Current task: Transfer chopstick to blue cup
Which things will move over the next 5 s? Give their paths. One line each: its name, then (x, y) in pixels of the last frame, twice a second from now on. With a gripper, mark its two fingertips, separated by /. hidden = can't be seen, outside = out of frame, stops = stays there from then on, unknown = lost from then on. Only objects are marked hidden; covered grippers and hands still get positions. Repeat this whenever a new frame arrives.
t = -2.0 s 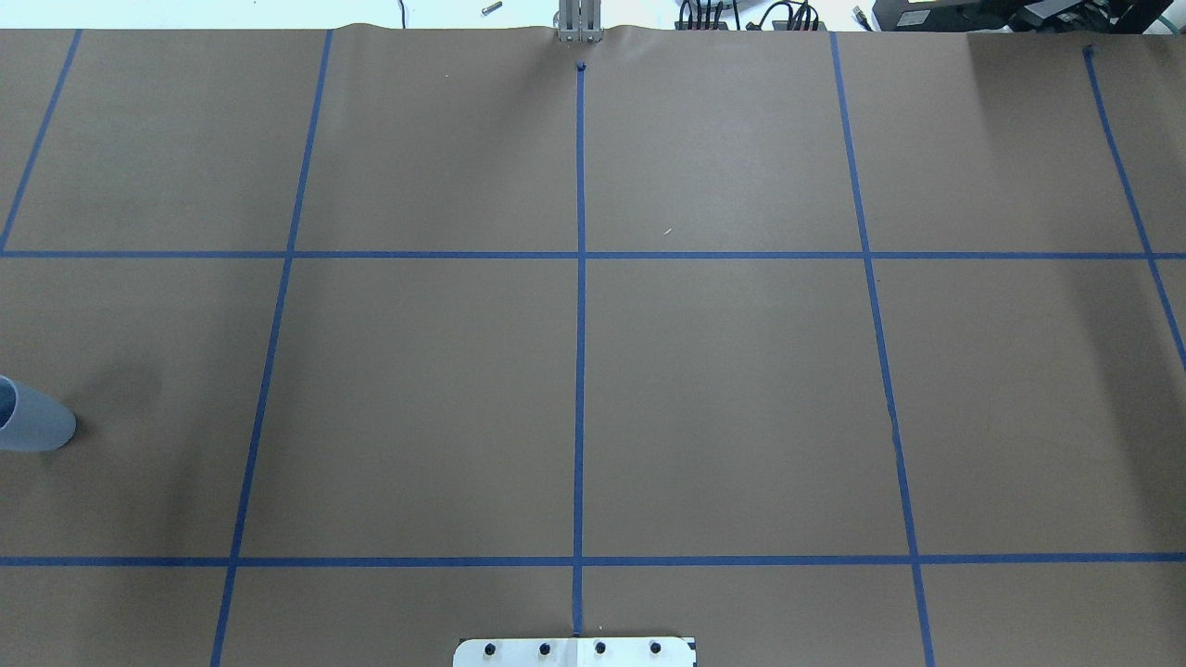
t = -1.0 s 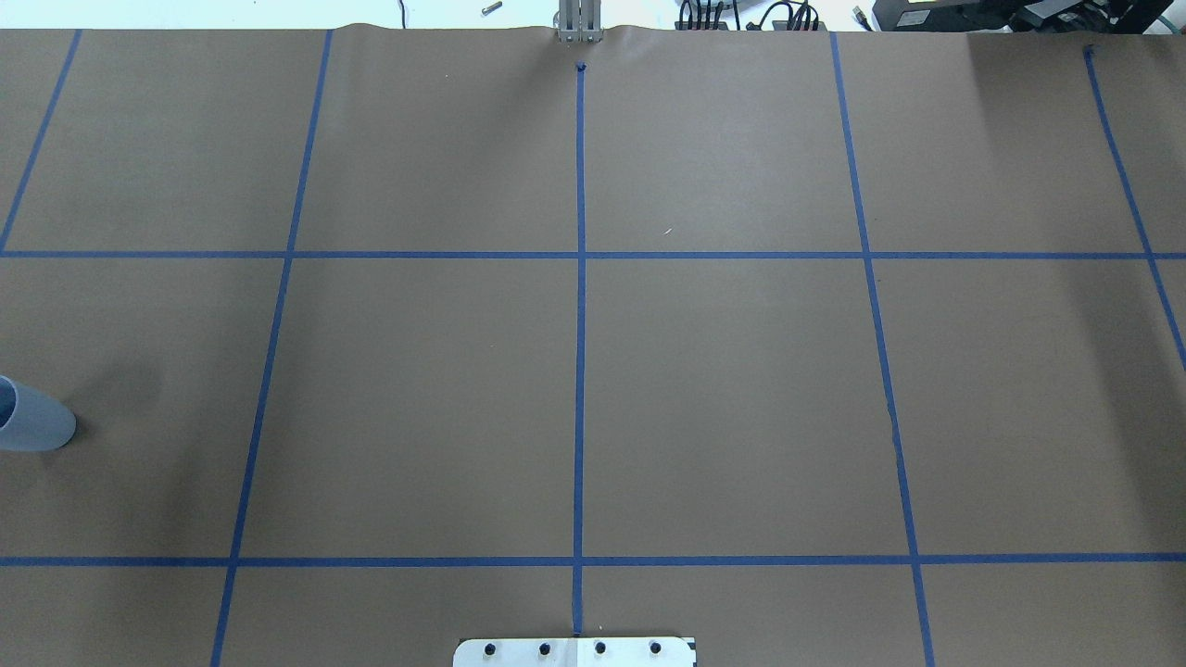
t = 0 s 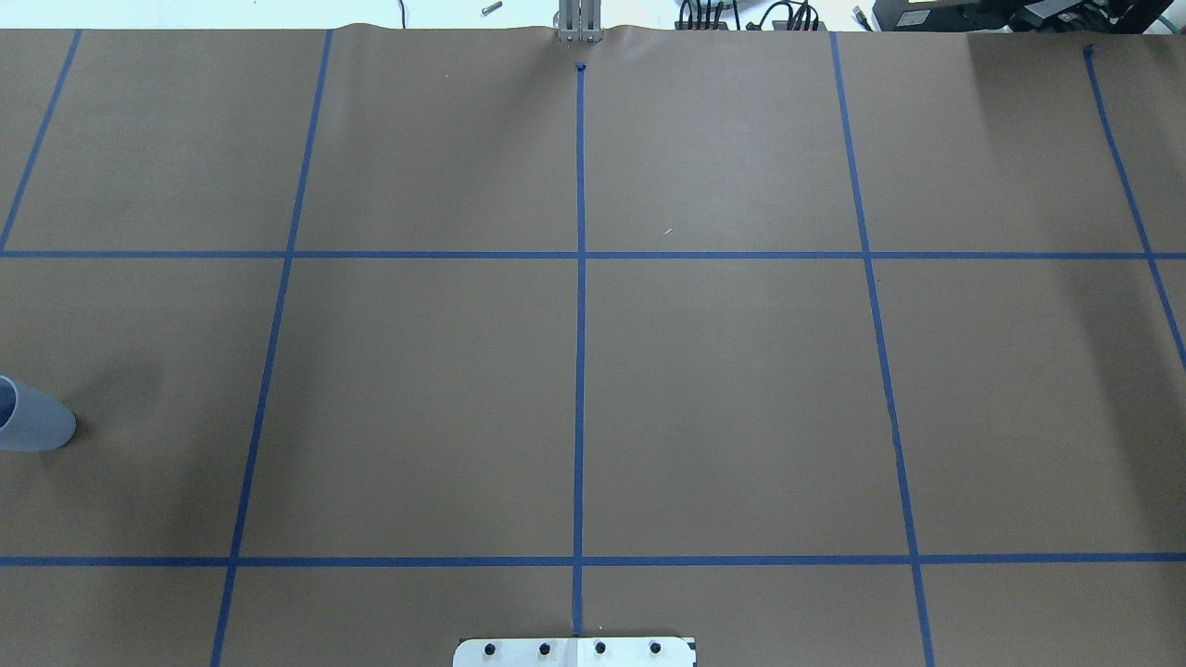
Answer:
blue cup: (24, 415) (24, 415) (24, 415) (24, 415) (24, 415) (24, 415) (29, 405) (34, 394) (81, 343) (245, 255) (479, 246)
robot's left gripper: outside outside outside outside outside outside outside outside (31, 344)/(34, 344) (230, 236)/(234, 235) (468, 249)/(472, 248)

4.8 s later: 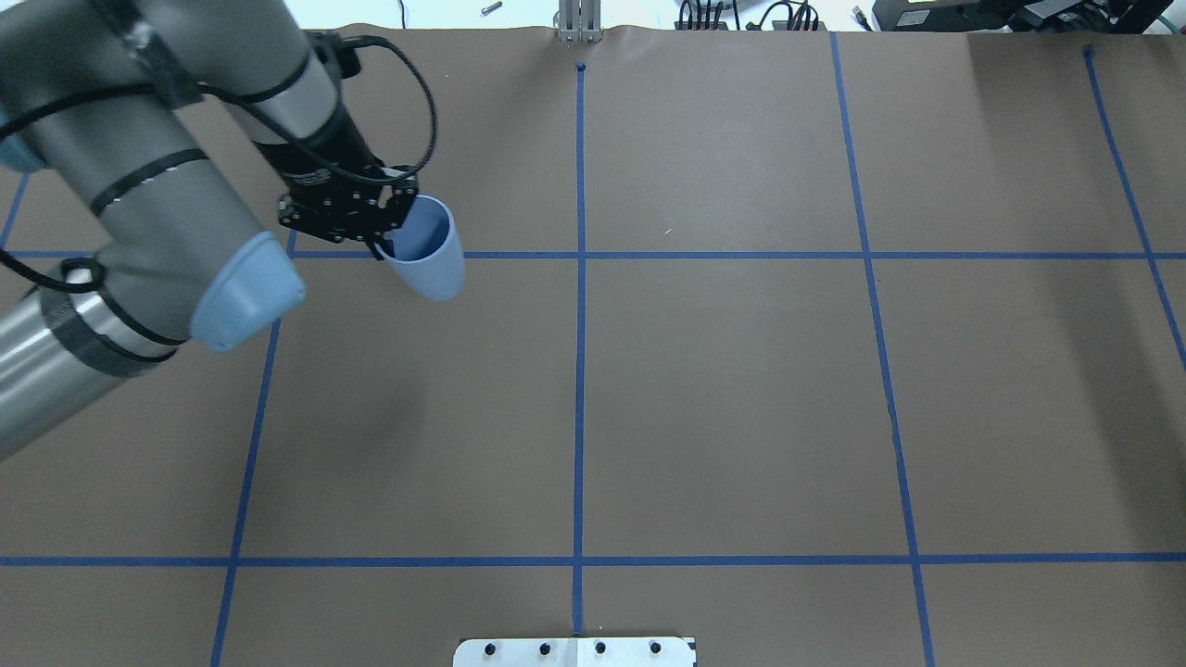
blue cup: (424, 246) (556, 245) (580, 259) (584, 276) (587, 293) stops
robot's left gripper: (386, 248)/(390, 248) (533, 248)/(536, 247) (548, 267)/(552, 266) (557, 291)/(560, 290) (547, 292)/(559, 289) (516, 266)/(555, 256) (452, 228)/(528, 208) (445, 221)/(522, 201) (443, 217)/(521, 197) stops

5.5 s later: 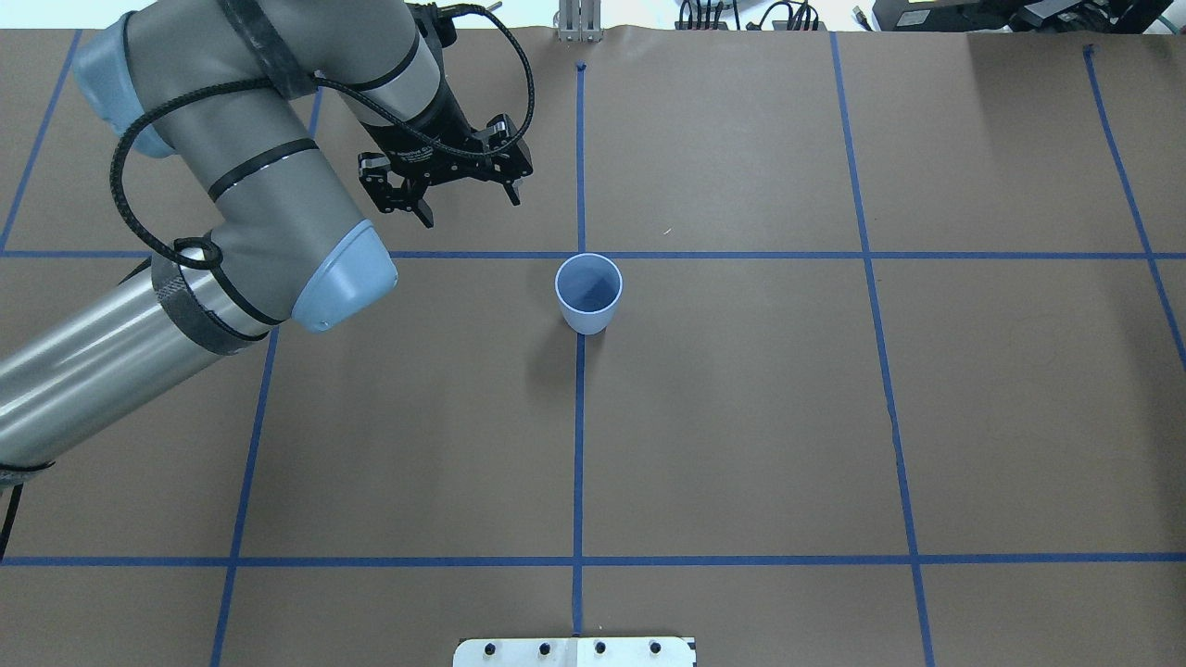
pink chopstick: hidden hidden hidden hidden (1160, 95) (985, 105) (794, 132) (671, 190) (604, 253) (600, 284) (595, 300)
robot's left gripper: (435, 217)/(512, 197) (434, 217)/(512, 197) (425, 220)/(502, 201) (399, 208)/(477, 189) (273, 141)/(350, 136) (93, 110)/(170, 115) outside/(64, 127) outside/(44, 149) outside/(38, 154) stops
robot's right gripper: outside outside outside outside outside (1030, 88)/(1039, 93) (782, 143)/(790, 147) (651, 216)/(660, 219) (603, 273)/(612, 276) (601, 306)/(610, 308) (601, 317)/(609, 318)

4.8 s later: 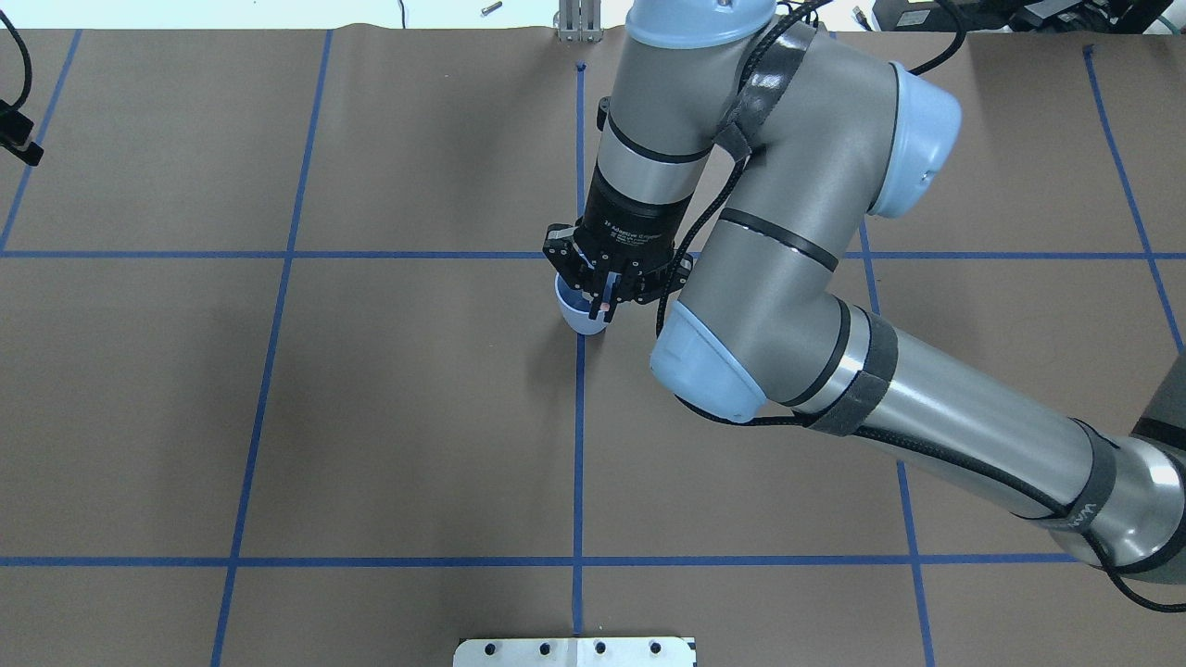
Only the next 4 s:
robot's left gripper: outside/(37, 155) outside/(37, 156) outside/(32, 147) outside/(28, 151) outside/(0, 193) outside outside outside outside
robot's right gripper: (599, 316)/(608, 318) (596, 311)/(606, 313) (574, 259)/(642, 267) (727, 193)/(809, 187) (1042, 176)/(1119, 152) outside outside outside outside

